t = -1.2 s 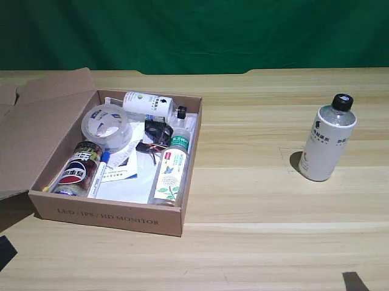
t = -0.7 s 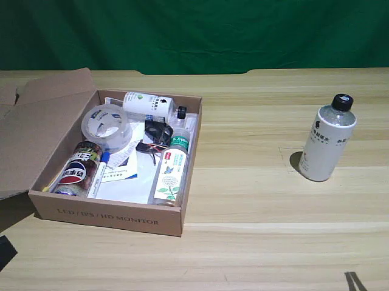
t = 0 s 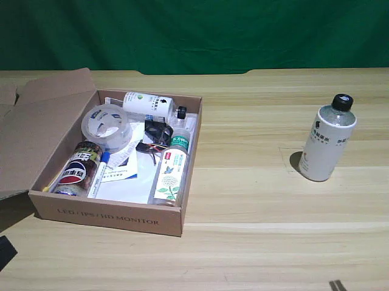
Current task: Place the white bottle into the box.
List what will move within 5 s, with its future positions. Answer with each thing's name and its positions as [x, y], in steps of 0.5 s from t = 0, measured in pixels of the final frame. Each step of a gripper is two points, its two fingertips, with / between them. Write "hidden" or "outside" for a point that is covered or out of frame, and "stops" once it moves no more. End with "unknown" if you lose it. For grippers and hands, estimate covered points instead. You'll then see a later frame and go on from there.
white bottle with black cap: [326, 139] [326, 139] [326, 139] [326, 139] [326, 139] [326, 139] [326, 139] [330, 137] [337, 132] [262, 125] [186, 118]
gripper: outside [369, 172]/outside [350, 142]/outside [340, 144]/[384, 145] [317, 132]/[355, 136] [315, 129]/[352, 134] [314, 138]/[350, 142] [314, 149]/[349, 152] [318, 152]/[344, 154] [314, 150]/[339, 150] [210, 134]/[234, 125]

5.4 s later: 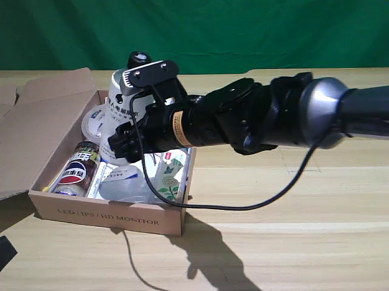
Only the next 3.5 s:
white bottle with black cap: [125, 112] [120, 138] [118, 156] stops
gripper: [114, 141]/[139, 129] [110, 154]/[135, 143] [106, 141]/[140, 127] outside outside [365, 19]/[365, 19] outside unknown

